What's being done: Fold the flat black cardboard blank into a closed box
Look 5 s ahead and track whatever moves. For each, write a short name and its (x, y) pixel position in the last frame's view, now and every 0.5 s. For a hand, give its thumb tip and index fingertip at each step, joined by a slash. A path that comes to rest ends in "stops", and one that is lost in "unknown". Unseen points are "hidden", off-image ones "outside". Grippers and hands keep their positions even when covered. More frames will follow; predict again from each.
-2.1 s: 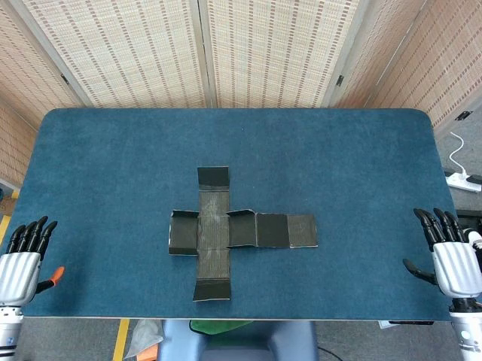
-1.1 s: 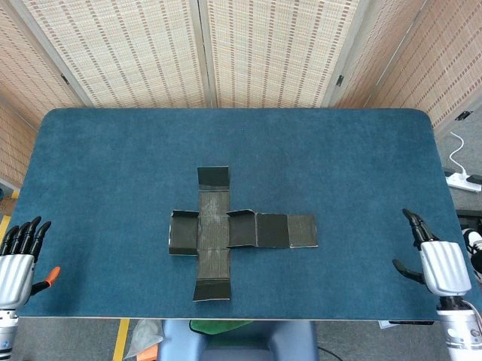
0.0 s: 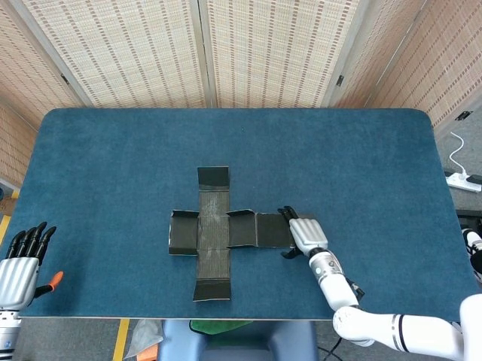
black cardboard box: (232, 232) (232, 232) (231, 232) (228, 233) (228, 232) (226, 233) (224, 235) (220, 236) (216, 237) (214, 236) (206, 227)
left robot hand: (62, 272)/(55, 227) (61, 274)/(55, 228) (70, 267)/(65, 223) (109, 242)/(110, 202) (150, 237)/(158, 197) (172, 243)/(181, 200) (185, 254)/(195, 208) (193, 265)/(205, 219) (201, 268)/(203, 223) (202, 266)/(199, 227) (194, 259)/(186, 222)
right robot hand: (282, 253)/(278, 209) (270, 250)/(268, 208) (265, 247)/(261, 207) (261, 243)/(253, 207) (264, 240)/(253, 204) (261, 239)/(247, 204) (250, 237)/(233, 206) (230, 234)/(211, 211) (224, 234)/(204, 214) (223, 232)/(202, 211) (238, 228)/(221, 198)

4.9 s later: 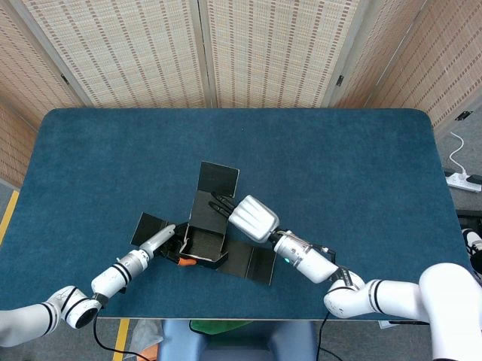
black cardboard box: (209, 231) (194, 211) (189, 202) (187, 203) (189, 203) (191, 205) (198, 212) (205, 223) (206, 226) (206, 226) (210, 227)
left robot hand: (196, 262)/(190, 224) (184, 246)/(171, 216) (180, 235)/(167, 210) (181, 240)/(168, 212) (185, 248)/(174, 214) (186, 251)/(176, 215) (190, 257)/(182, 218) (198, 264)/(192, 224) (203, 267)/(196, 227) (204, 268)/(197, 228) (205, 269)/(200, 228)
right robot hand: (228, 229)/(209, 203) (277, 221)/(265, 178) (272, 225)/(268, 172) (235, 222)/(224, 171) (219, 224)/(195, 183) (213, 233)/(188, 208) (209, 246)/(196, 234) (213, 255)/(206, 245) (218, 258)/(212, 251) (219, 260)/(212, 254) (221, 264)/(214, 258)

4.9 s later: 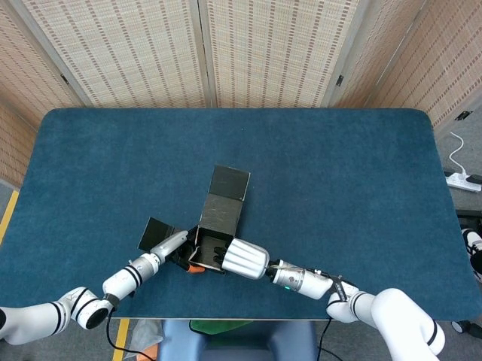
black cardboard box: (209, 226) (213, 227) (213, 225) (217, 222) (218, 222) (218, 222) (218, 222) (212, 216) (208, 213) (208, 201) (209, 181)
left robot hand: (204, 269)/(200, 228) (207, 269)/(203, 228) (207, 266)/(204, 227) (205, 263)/(206, 226) (201, 264)/(204, 219) (194, 264)/(195, 214) (190, 263)/(190, 212) (187, 262)/(187, 211) (185, 261)/(184, 210) (175, 250)/(169, 199) (189, 286)/(192, 268)
right robot hand: (221, 264)/(214, 258) (222, 265)/(215, 259) (222, 264)/(217, 257) (227, 259)/(218, 251) (249, 252)/(222, 228) (258, 271)/(250, 225) (238, 275)/(250, 227) (232, 261)/(242, 214) (223, 257)/(237, 213) (218, 243)/(235, 206) (215, 224)/(239, 188)

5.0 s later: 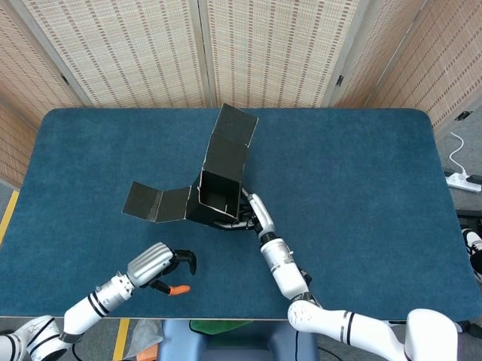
black cardboard box: (209, 180) (226, 196) (226, 206) (220, 212) (219, 216) (219, 214) (220, 213) (219, 214) stops
left robot hand: (190, 288)/(194, 273) (185, 246)/(173, 222) (185, 237)/(194, 221) (190, 239)/(203, 216) (196, 245)/(208, 234) (201, 249)/(212, 242) (205, 252)/(216, 245) (204, 255)/(215, 248) stops
right robot hand: (215, 223)/(240, 187) (233, 240)/(254, 201) (229, 256)/(248, 215) (226, 262)/(242, 219) (224, 264)/(239, 221) (225, 261)/(239, 218) (228, 259)/(239, 218) (230, 260)/(239, 218) (230, 262)/(239, 220) stops

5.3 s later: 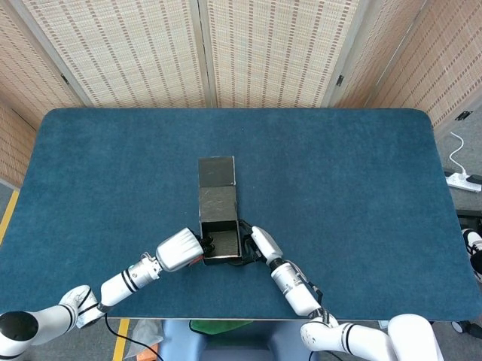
black cardboard box: (219, 214) (220, 208) (222, 209) (223, 211) (223, 211) (223, 210) (224, 210) (221, 210) (220, 223) (215, 242) (214, 238)
left robot hand: (203, 256)/(214, 249) (197, 252)/(217, 229) (188, 252)/(202, 217) (189, 255)/(197, 213) (198, 256)/(202, 213) (207, 255)/(205, 213) (209, 255)/(205, 215) (206, 259)/(202, 217) (204, 262)/(204, 219) (196, 256)/(205, 214) (198, 249)/(200, 207)
right robot hand: (228, 262)/(239, 220) (227, 256)/(240, 213) (228, 260)/(241, 214) (238, 262)/(247, 211) (252, 255)/(257, 200) (259, 245)/(265, 195) (264, 235)/(271, 195) (254, 210)/(261, 182) (222, 205)/(226, 168) (200, 238)/(198, 210) (216, 253)/(209, 221)

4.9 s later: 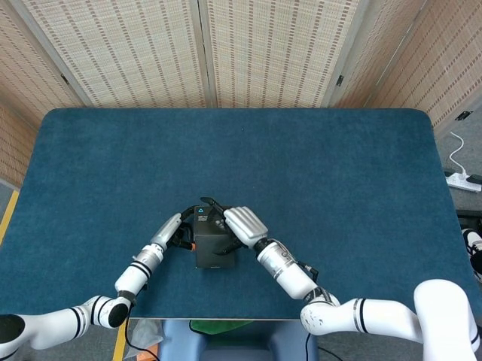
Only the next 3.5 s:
black cardboard box: (215, 238) (213, 237) (213, 236) (213, 231) (214, 228) (216, 229) stops
left robot hand: (199, 248)/(200, 207) (196, 252)/(198, 206) (186, 249)/(188, 205) (158, 238)/(161, 193) (145, 235)/(145, 189) (129, 236)/(126, 190) (96, 247)/(88, 201) (75, 262)/(64, 215)
right robot hand: (214, 253)/(208, 220) (223, 255)/(212, 224) (225, 252)/(213, 226) (222, 247)/(209, 228) (222, 243)/(211, 227) (250, 238)/(235, 209) (324, 243)/(316, 196) (381, 260)/(386, 208)

